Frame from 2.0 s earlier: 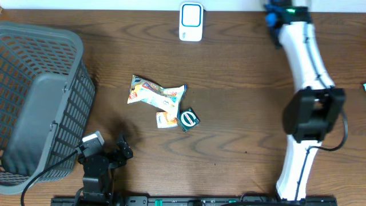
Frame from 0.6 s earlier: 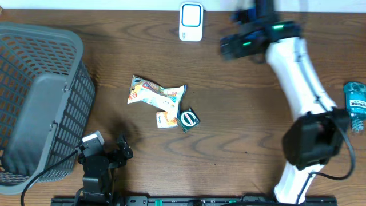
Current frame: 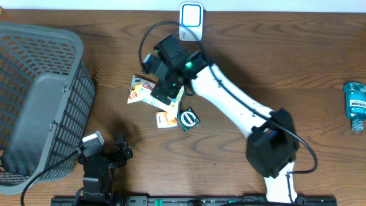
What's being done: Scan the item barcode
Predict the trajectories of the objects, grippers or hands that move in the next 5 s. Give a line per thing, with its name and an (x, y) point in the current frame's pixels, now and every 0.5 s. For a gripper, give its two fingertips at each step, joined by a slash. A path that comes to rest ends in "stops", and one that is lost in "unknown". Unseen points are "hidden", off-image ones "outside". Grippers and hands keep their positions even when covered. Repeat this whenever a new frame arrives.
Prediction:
snack bag: (157, 96) (157, 96) (155, 97) (163, 88) (176, 83) (174, 84) (177, 79) (178, 62) (168, 14) (177, 10) (188, 13)
robot's right gripper: (156, 97)/(169, 73) (156, 106)/(162, 89) (163, 99)/(163, 99) (165, 96)/(165, 96) (169, 91)/(170, 91) (164, 88)/(165, 89) (174, 89)/(175, 89) (177, 69)/(177, 69) (170, 9)/(170, 8) outside (182, 2)/(183, 1)

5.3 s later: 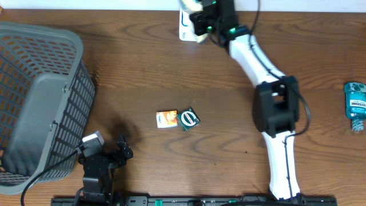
snack bag: (196, 15) (265, 36) (329, 63) (345, 69) stops
robot's right gripper: (194, 15)/(194, 14) (319, 16)/(320, 16) (343, 66)/(344, 66) (336, 17)/(362, 35) (223, 51)/(248, 65) (178, 103)/(185, 102) (166, 104)/(172, 102) (169, 110)/(173, 109) (175, 117)/(178, 116) (186, 131)/(187, 130) (176, 140)/(178, 139)

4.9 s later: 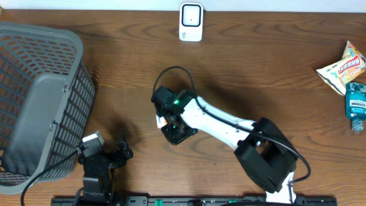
small dark green box: hidden hidden hidden (201, 107) (200, 122) (204, 132) (206, 136) (206, 136) (205, 137) (205, 139) (205, 142)
robot's right gripper: (176, 140)/(178, 138) (203, 129)/(205, 128) (215, 94)/(220, 94) (201, 91)/(204, 91) (189, 116)/(192, 116) (198, 127)/(209, 117) (197, 99)/(228, 100) (195, 116)/(221, 127) (196, 127)/(218, 143) (201, 134)/(214, 144) (200, 137)/(211, 143)

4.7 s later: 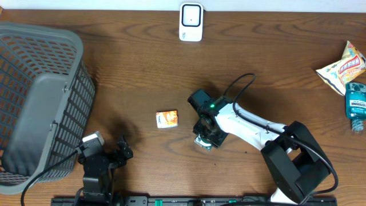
small dark green box: (205, 141) (203, 142) (200, 143) (195, 140) (189, 119) (184, 80) (186, 46) (188, 19) (188, 9) hidden hidden
robot's right gripper: (201, 135)/(212, 143) (199, 137)/(211, 143) (191, 137)/(201, 147) (190, 137)/(199, 147) (180, 113)/(187, 118) (183, 75)/(194, 76) (183, 37)/(197, 36) (185, 15)/(199, 15) (186, 7)/(199, 6) (200, 17)/(213, 16) (283, 27)/(297, 30)

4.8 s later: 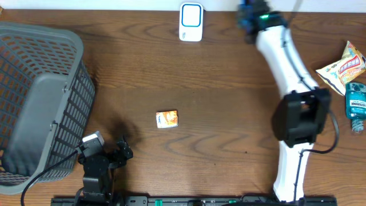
small dark green box: hidden (311, 55) (317, 61) stops
orange tissue packet: (167, 119) (167, 119) (167, 119) (167, 119) (168, 122) (171, 125) (174, 128) (174, 128) hidden (184, 111) (184, 111)
robot's right gripper: (252, 14)/(266, 15) (310, 49)/(325, 54) (283, 30)/(310, 38) (196, 60)/(223, 64) (150, 111)/(159, 106) (160, 132)/(166, 127) (177, 124)/(184, 119) (152, 128)/(155, 126) (173, 144)/(173, 144) (208, 101)/(209, 101) (186, 90)/(199, 94)

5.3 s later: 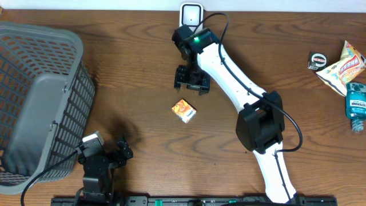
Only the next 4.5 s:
orange tissue packet: (184, 111) (184, 112) (185, 109) (186, 105) (177, 97) (181, 104) (189, 124) (194, 128) (196, 103) (190, 55)
robot's right gripper: (179, 91)/(197, 94) (181, 108)/(194, 109) (190, 118)/(190, 118) (187, 103)/(187, 103) (178, 96)/(178, 96) (181, 103)/(181, 103) (192, 125)/(192, 125) (194, 127)/(194, 127) (196, 101)/(196, 101) (194, 48)/(194, 48)

